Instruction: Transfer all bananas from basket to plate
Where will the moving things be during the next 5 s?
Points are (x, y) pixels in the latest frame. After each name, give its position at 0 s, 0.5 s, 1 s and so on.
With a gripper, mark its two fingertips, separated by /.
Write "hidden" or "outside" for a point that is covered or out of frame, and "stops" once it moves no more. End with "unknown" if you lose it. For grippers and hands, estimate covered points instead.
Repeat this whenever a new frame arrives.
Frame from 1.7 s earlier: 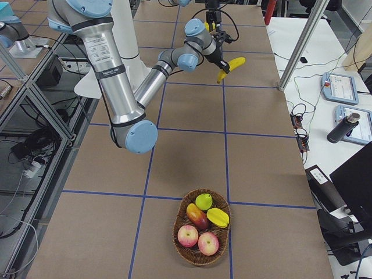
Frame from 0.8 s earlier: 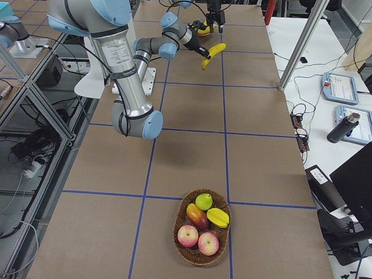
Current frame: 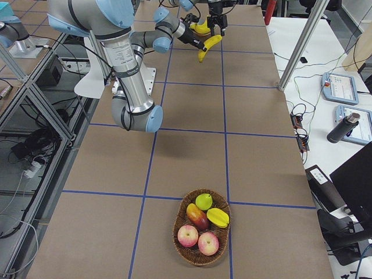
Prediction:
yellow banana: (209, 45) (209, 44) (209, 42) (209, 42) (209, 41) (209, 41) (208, 41) (207, 37) (208, 29) (209, 21) (211, 14)
robot's left gripper: (214, 37)/(222, 38) (213, 38)/(222, 38) (210, 39)/(219, 39) (211, 40)/(216, 40) (211, 40)/(215, 40) (211, 39)/(214, 39) (211, 39)/(215, 39) (209, 35)/(213, 35) (211, 27)/(213, 27) (214, 20)/(216, 20) (217, 13)/(217, 13)
robot's right gripper: (202, 49)/(206, 51) (203, 47)/(206, 49) (203, 46)/(207, 47) (203, 46)/(207, 47) (203, 45)/(207, 46) (200, 42)/(208, 46) (205, 43)/(214, 48) (224, 54)/(233, 61) (244, 76)/(255, 84) (256, 107)/(267, 120) (259, 143)/(271, 158)

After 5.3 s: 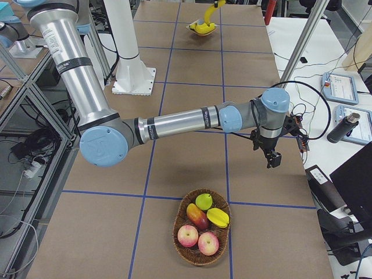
yellow banana: (212, 10) (209, 7) (205, 6) (202, 7) (201, 10) (203, 12) (204, 15) (204, 18) (205, 21) stops
robot's left gripper: (217, 9)/(216, 9) (214, 6)/(212, 7) (210, 5)/(207, 7) (206, 6)/(204, 8) (205, 10)/(203, 13) (208, 11)/(205, 14) (206, 15)/(204, 18) (206, 19)/(203, 22) (208, 21)/(205, 24) (209, 21)/(206, 24) (210, 18)/(204, 26)
robot's right gripper: (256, 150)/(269, 166) (254, 153)/(267, 169) (251, 158)/(264, 175) (249, 160)/(262, 177) (248, 161)/(261, 178) (247, 162)/(259, 179) stops

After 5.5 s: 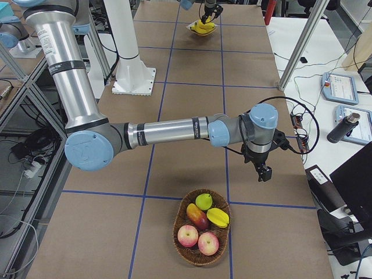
robot's left gripper: (211, 18)/(204, 25) (213, 10)/(208, 17) outside/(210, 4) outside outside outside outside stops
robot's right gripper: (248, 163)/(260, 180) (246, 168)/(258, 185) (229, 194)/(238, 215) (213, 211)/(217, 234) (219, 201)/(224, 224) (218, 199)/(223, 222) (220, 189)/(225, 212) (223, 178)/(226, 198) stops

